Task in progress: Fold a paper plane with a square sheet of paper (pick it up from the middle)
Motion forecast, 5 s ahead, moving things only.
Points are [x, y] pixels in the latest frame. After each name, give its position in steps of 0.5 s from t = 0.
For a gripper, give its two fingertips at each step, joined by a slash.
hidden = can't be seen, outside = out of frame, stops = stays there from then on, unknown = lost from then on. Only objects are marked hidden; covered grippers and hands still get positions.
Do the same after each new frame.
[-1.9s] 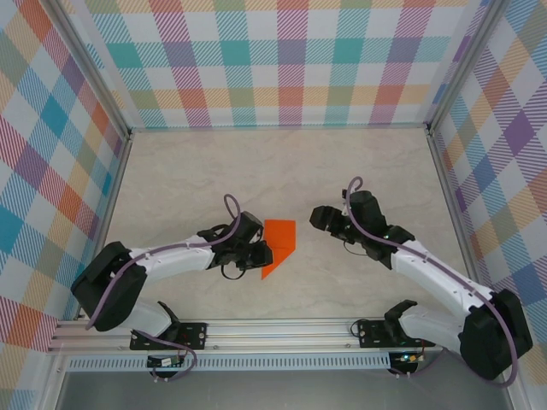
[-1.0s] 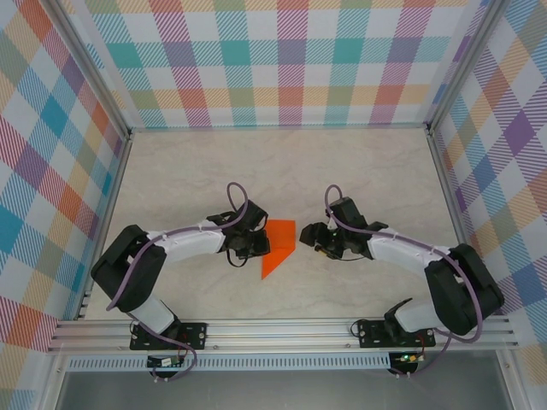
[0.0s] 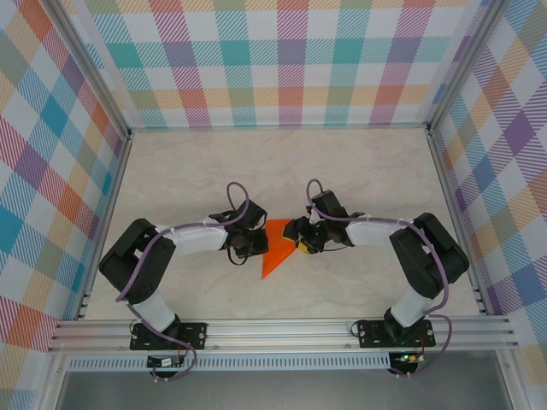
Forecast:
robot's left gripper: [262, 249]/[264, 249] [261, 248]/[265, 248] [252, 247]/[265, 244] [265, 262]/[282, 263] [263, 261]/[278, 263] [263, 261]/[276, 263] [265, 262]/[274, 264] [268, 262]/[270, 262] [268, 261]/[268, 261] [269, 261]/[270, 261] [272, 259]/[272, 259]
robot's right gripper: [283, 237]/[294, 245] [277, 232]/[287, 239] [277, 231]/[284, 235] [275, 228]/[281, 232] [276, 230]/[282, 234] [276, 230]/[282, 234] [276, 230]/[282, 234] [278, 231]/[284, 235] [290, 225]/[301, 231] [293, 237]/[303, 242] [286, 241]/[294, 245]

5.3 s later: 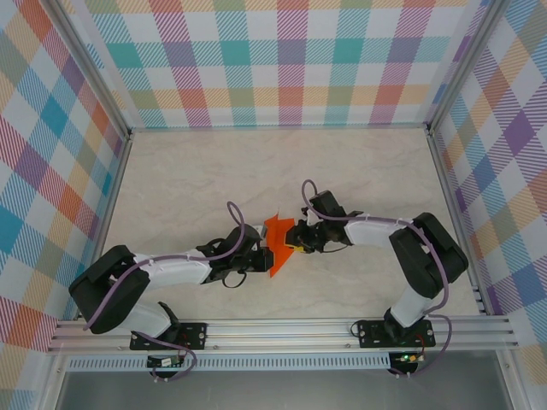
robot's right gripper: [285, 243]/[290, 246] [282, 246]/[285, 248] [281, 246]/[285, 248] [281, 246]/[285, 248] [282, 237]/[286, 240] [281, 243]/[284, 245] [269, 239]/[272, 241] stops

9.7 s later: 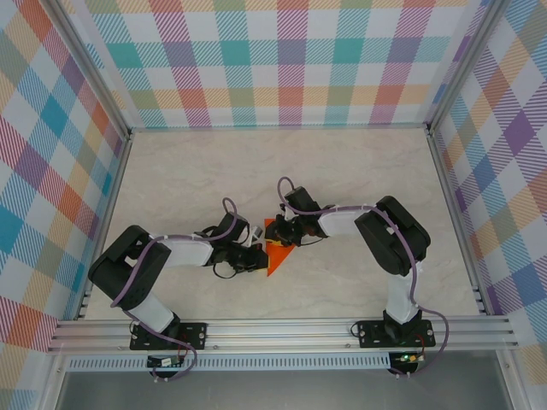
robot's left gripper: [269, 266]/[269, 266] [269, 267]/[269, 267] [269, 267]/[270, 267] [269, 269]/[270, 269] [269, 272]/[270, 272] [268, 272]/[268, 272] [267, 272]/[267, 272] [266, 273]/[268, 272] [266, 273]/[267, 273] [257, 278]/[261, 277] [263, 259]/[268, 257]

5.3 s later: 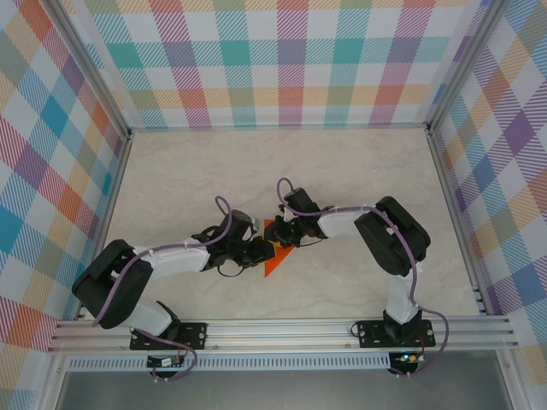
robot's left gripper: [271, 257]/[275, 255] [268, 265]/[273, 264] [262, 266]/[267, 265] [273, 263]/[277, 261] [269, 272]/[274, 269] [263, 280]/[268, 277] [262, 268]/[267, 265] [273, 256]/[273, 255] [274, 255]/[274, 255] [269, 257]/[269, 257] [270, 258]/[270, 258]
robot's right gripper: [265, 240]/[269, 242] [265, 240]/[269, 242] [265, 240]/[269, 242] [265, 240]/[269, 243] [264, 241]/[269, 243] [264, 241]/[268, 243] [264, 241]/[269, 243] [264, 241]/[269, 243] [264, 241]/[269, 243] [265, 240]/[269, 243] [274, 230]/[274, 230]

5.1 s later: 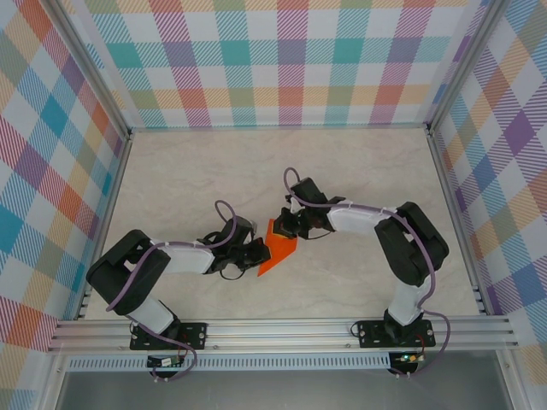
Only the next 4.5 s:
robot's left gripper: [270, 258]/[270, 258] [271, 258]/[271, 258] [271, 258]/[271, 258] [271, 258]/[271, 258] [271, 258]/[271, 258] [271, 258]/[271, 258] [271, 260]/[271, 260] [265, 271]/[265, 271] [255, 281]/[255, 281] [247, 272]/[252, 271]
robot's right gripper: [273, 233]/[273, 233] [271, 244]/[271, 244] [279, 236]/[279, 236] [291, 223]/[291, 223] [297, 213]/[297, 213] [273, 235]/[274, 235] [274, 243]/[274, 243] stops

